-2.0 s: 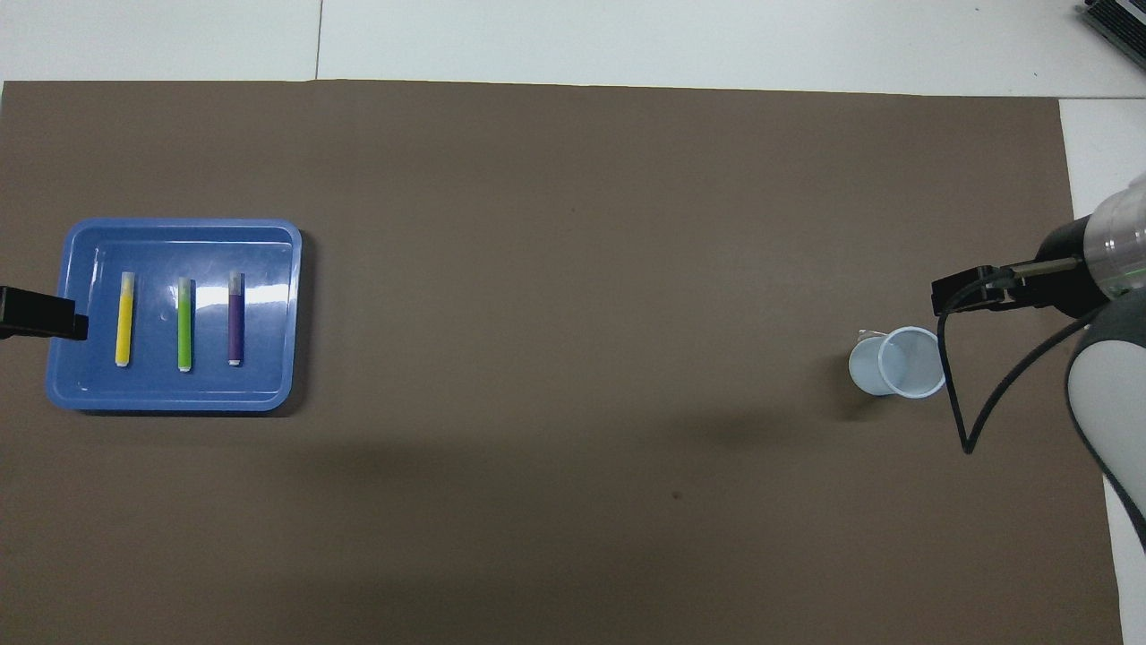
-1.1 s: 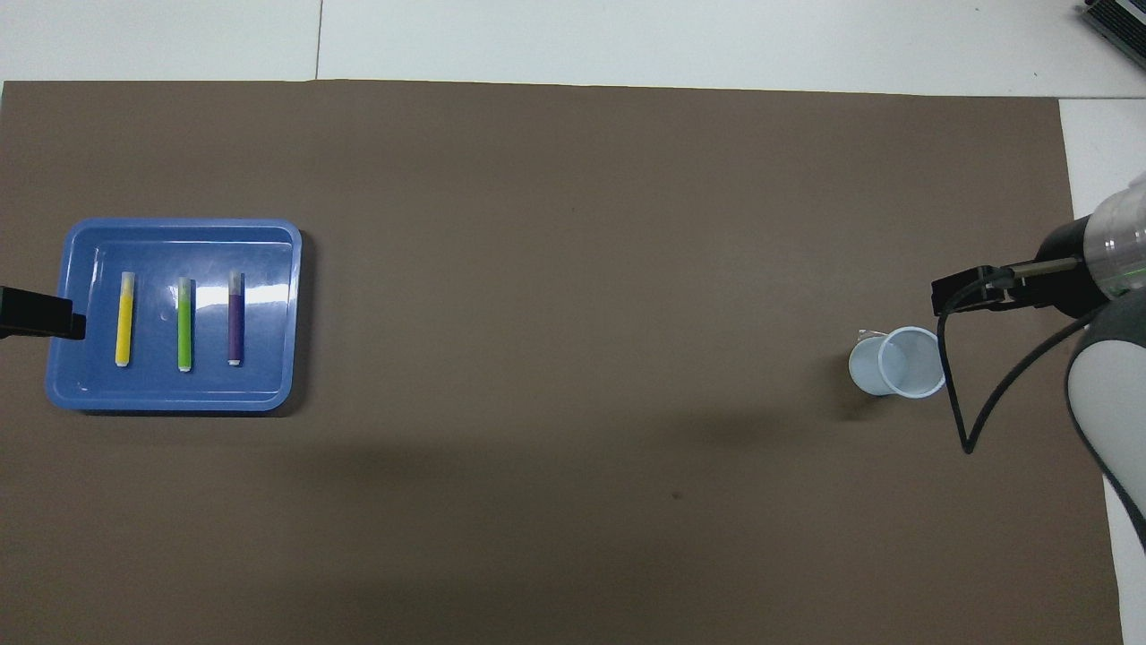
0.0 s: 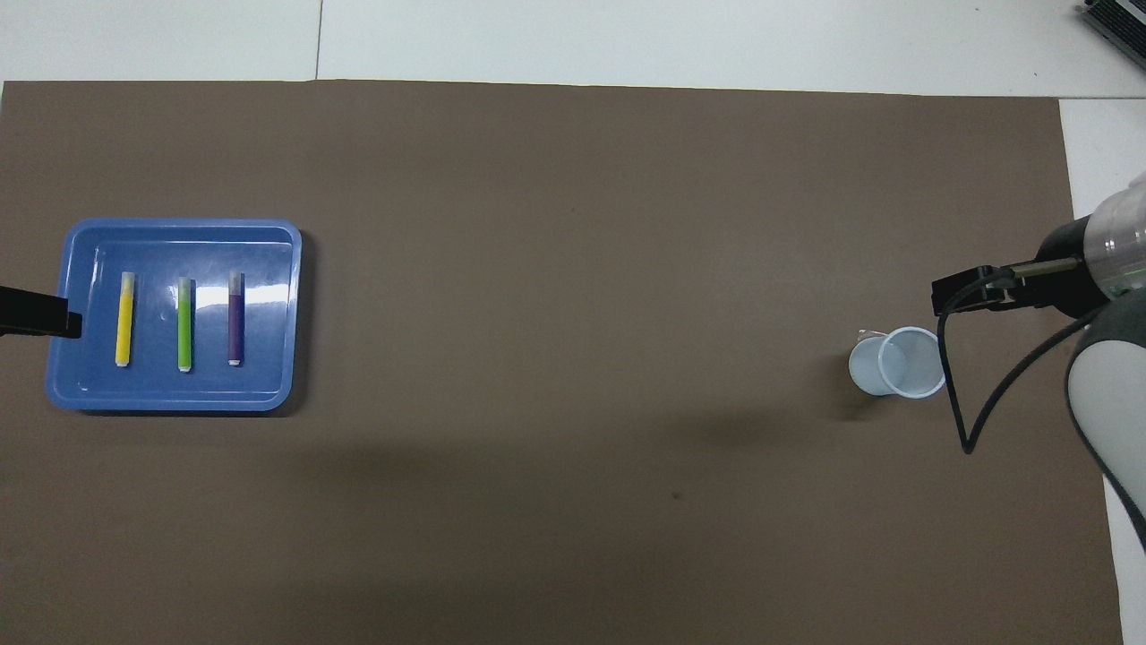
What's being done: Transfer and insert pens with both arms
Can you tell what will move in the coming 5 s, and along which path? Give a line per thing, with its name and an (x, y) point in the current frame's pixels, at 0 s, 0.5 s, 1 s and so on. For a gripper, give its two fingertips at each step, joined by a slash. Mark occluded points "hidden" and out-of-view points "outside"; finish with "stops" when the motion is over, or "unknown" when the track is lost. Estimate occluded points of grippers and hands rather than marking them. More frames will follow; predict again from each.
robot's left gripper: (62, 324)/outside (78, 335)/outside (140, 344)/(53, 349) (194, 319)/(119, 326) (232, 309)/(166, 317) (248, 304)/(186, 310) (255, 298)/(199, 303) (256, 295)/(207, 299) (238, 293)/(227, 293) stops
robot's right gripper: (1035, 296)/(941, 303) (1035, 296)/(941, 303) (1035, 296)/(941, 303) (1035, 296)/(941, 303) (1035, 296)/(941, 303) (1035, 296)/(941, 303) (1035, 296)/(941, 303) (1007, 288)/(914, 298) (1021, 289)/(927, 298) (1004, 262)/(910, 271) (966, 255)/(876, 276)

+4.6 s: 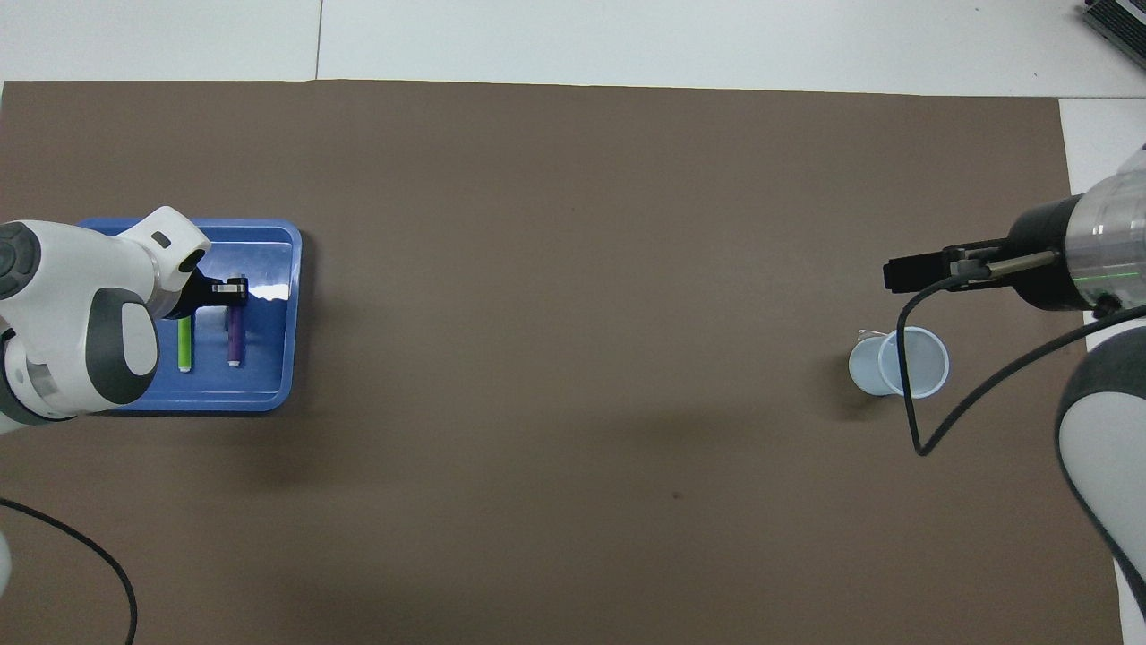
purple pen: (236, 319) (254, 313) (290, 308) (383, 305) (444, 326) (485, 345) (493, 355) (495, 355) (496, 355) (496, 355) (511, 356)
robot's left gripper: (238, 293)/(227, 294) (231, 284)/(220, 287) (289, 267)/(279, 274) (374, 282)/(367, 294) (432, 310)/(427, 325) (477, 333)/(473, 348) (476, 342)/(472, 357) (479, 342)/(475, 357) stops
robot's right gripper: (984, 263)/(892, 274) (971, 253)/(882, 276) (918, 242)/(832, 270) (801, 269)/(724, 250) (672, 310)/(599, 271) (581, 353)/(502, 314) (563, 361)/(496, 345) (554, 354)/(503, 341) (552, 356)/(500, 344) (532, 351)/(517, 348) (532, 352)/(517, 349)

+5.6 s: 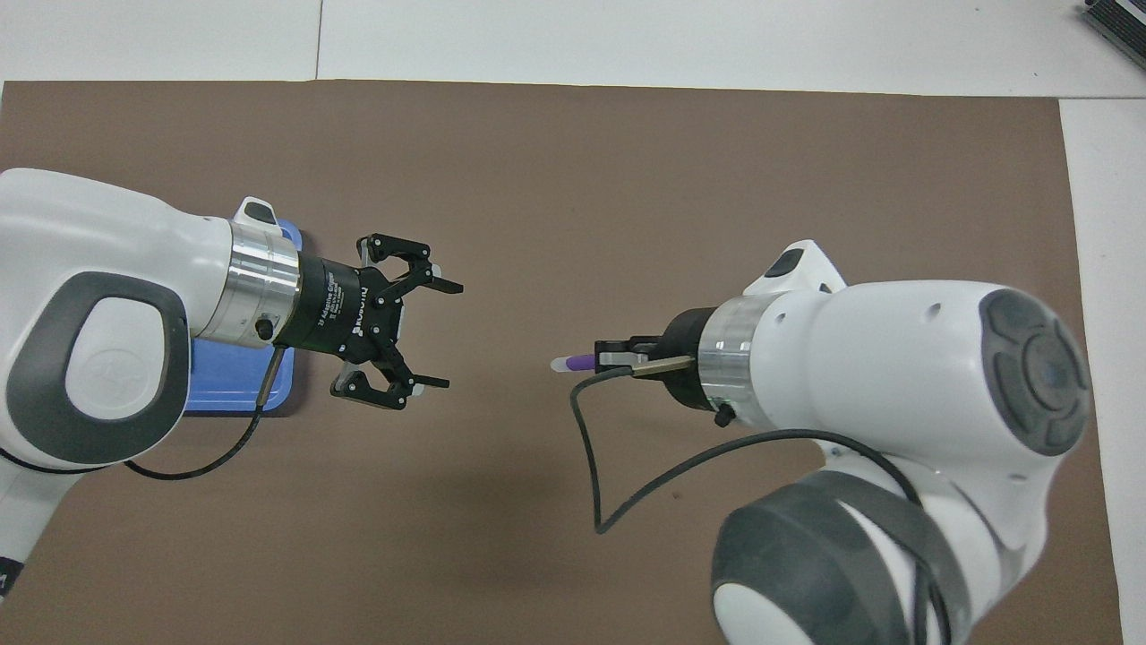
purple pen: (595, 362) (848, 351) (922, 352) (933, 355) (923, 359) (901, 365) (896, 371) (902, 373) hidden hidden hidden
robot's left gripper: (449, 287)/(438, 374) (319, 235)/(317, 328) (243, 280)/(201, 352) (168, 335)/(98, 353) (127, 332)/(56, 335) (165, 309)/(103, 310) (193, 304)/(138, 305) (201, 308)/(158, 309) (203, 311)/(163, 312) (189, 310)/(178, 311) (192, 308)/(180, 310)
robot's right gripper: (627, 353)/(612, 353) (878, 337)/(865, 345) (934, 344)/(923, 354) (968, 338)/(958, 348) (958, 346)/(946, 358) (969, 330)/(926, 375) (917, 321)/(870, 354) (845, 323)/(794, 334) (750, 347)/(697, 335) (697, 344)/(645, 316) (628, 369)/(562, 328)

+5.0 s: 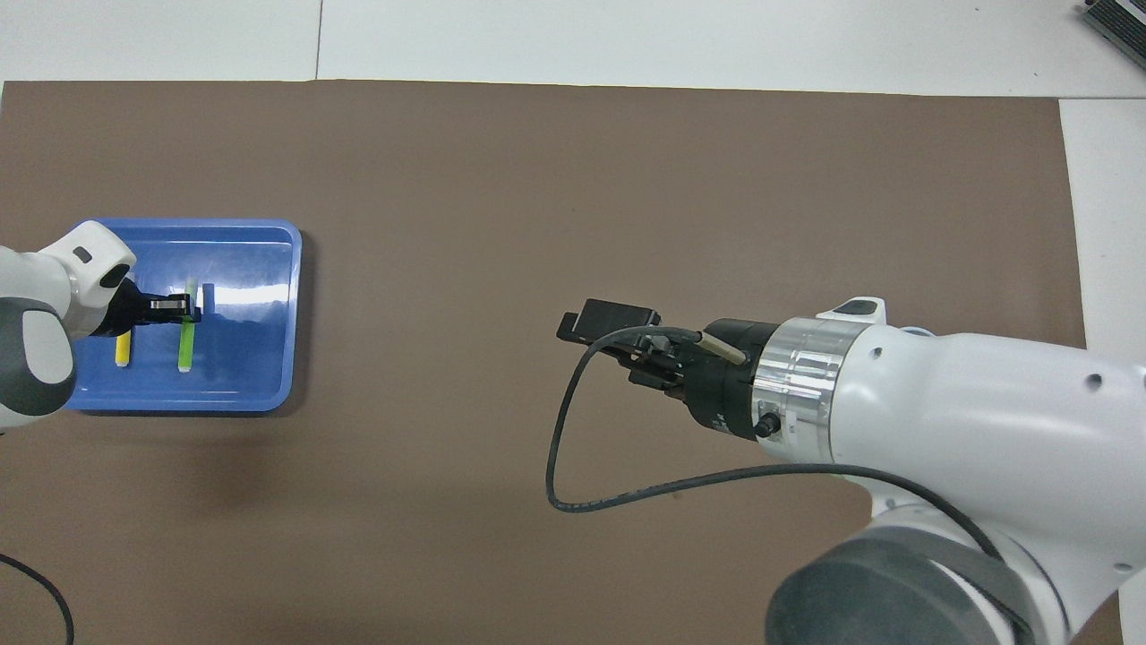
green pen: (188, 324) (239, 313) (321, 319) (389, 331) (423, 353) (437, 367) (444, 373) (448, 375) (452, 376) stops
robot's left gripper: (191, 310)/(180, 311) (238, 294)/(226, 301) (322, 304)/(314, 317) (387, 319)/(382, 336) (422, 340)/(418, 357) (443, 356)/(439, 373) (443, 358)/(439, 375) (441, 362)/(437, 379) (444, 362)/(439, 379) (446, 363)/(442, 380) (447, 351)/(436, 391)
robot's right gripper: (629, 368)/(564, 327) (637, 372)/(567, 337) (629, 379)/(555, 350) (541, 386)/(465, 357) (532, 373)/(453, 352) (510, 356)/(428, 345) (509, 371)/(429, 363) (500, 363)/(438, 359) (490, 362)/(445, 359) (472, 362)/(455, 361) (475, 361)/(458, 360)

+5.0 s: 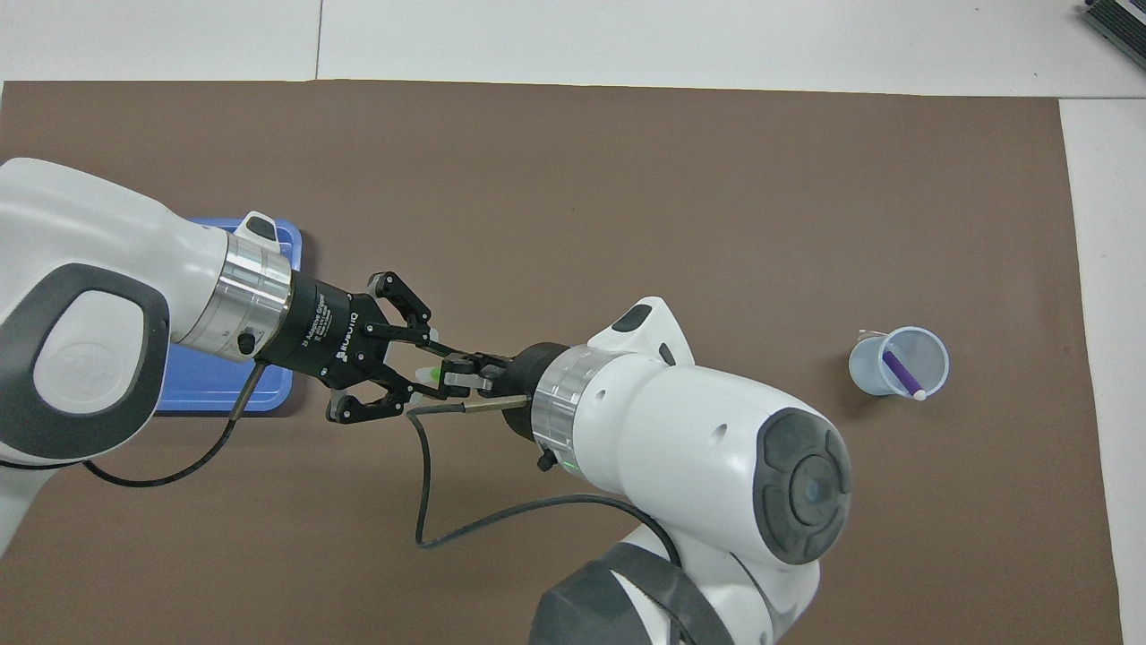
green pen: (458, 376) (589, 372) (775, 365) (892, 369) (954, 376) (938, 375) (923, 377) (908, 370) stops
robot's left gripper: (448, 353)/(438, 389) (430, 327)/(415, 398) (366, 342)/(337, 395) (242, 355)/(196, 378) (141, 339)/(93, 342) (115, 327)/(72, 324) (132, 319)/(93, 314) (141, 314)/(102, 309) (130, 316)/(101, 311) (120, 316)/(109, 314) (141, 309)/(129, 310)
robot's right gripper: (474, 361)/(457, 360) (544, 357)/(528, 358) (788, 345)/(774, 352) (950, 343)/(939, 354) (967, 355)/(956, 366) (952, 358)/(941, 368) (954, 360)/(927, 387) (972, 347)/(921, 398) (983, 322)/(928, 375) (917, 319)/(852, 353) (860, 334)/(795, 344)

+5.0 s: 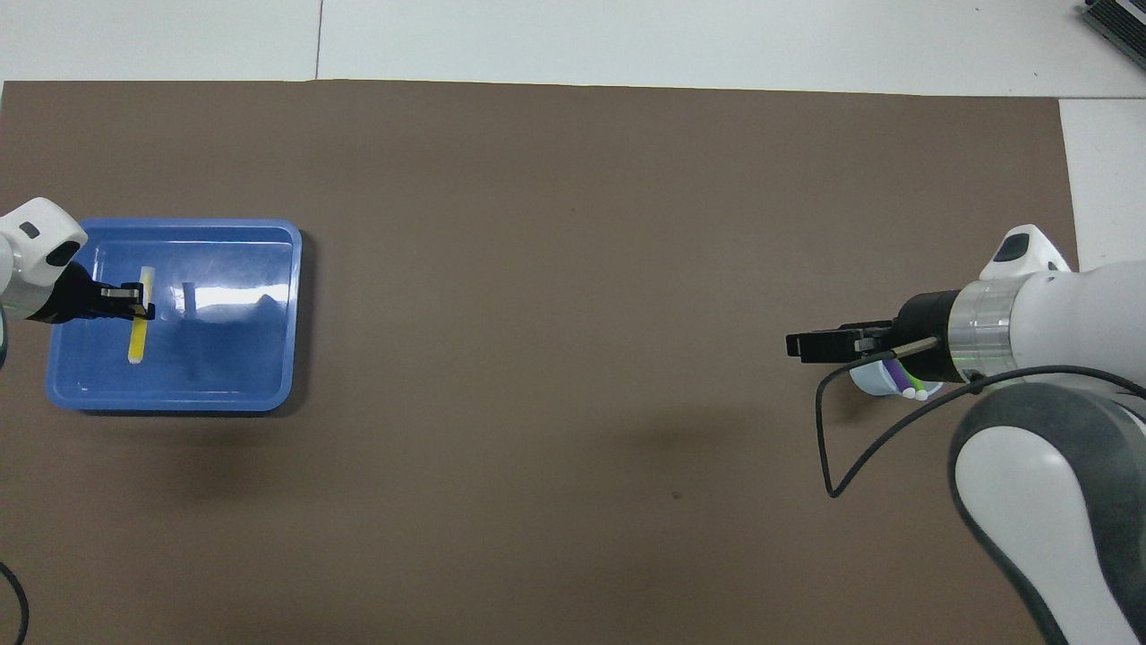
yellow pen: (141, 315) (190, 319) (254, 325) (325, 322) (395, 335) (424, 356) (435, 371) stops
robot's left gripper: (143, 309)/(132, 310) (193, 308)/(181, 313) (256, 309)/(245, 318) (326, 307)/(320, 320) (396, 322)/(394, 338) (434, 347)/(435, 362) (450, 359)/(451, 375) (456, 367)/(457, 382) stops
robot's right gripper: (854, 335)/(788, 344) (738, 336)/(671, 322) (683, 352)/(618, 324) (621, 369)/(556, 331) (551, 364)/(483, 326) (536, 369)/(457, 347) (518, 355)/(438, 338) (512, 350)/(440, 336) (504, 349)/(445, 337) stops

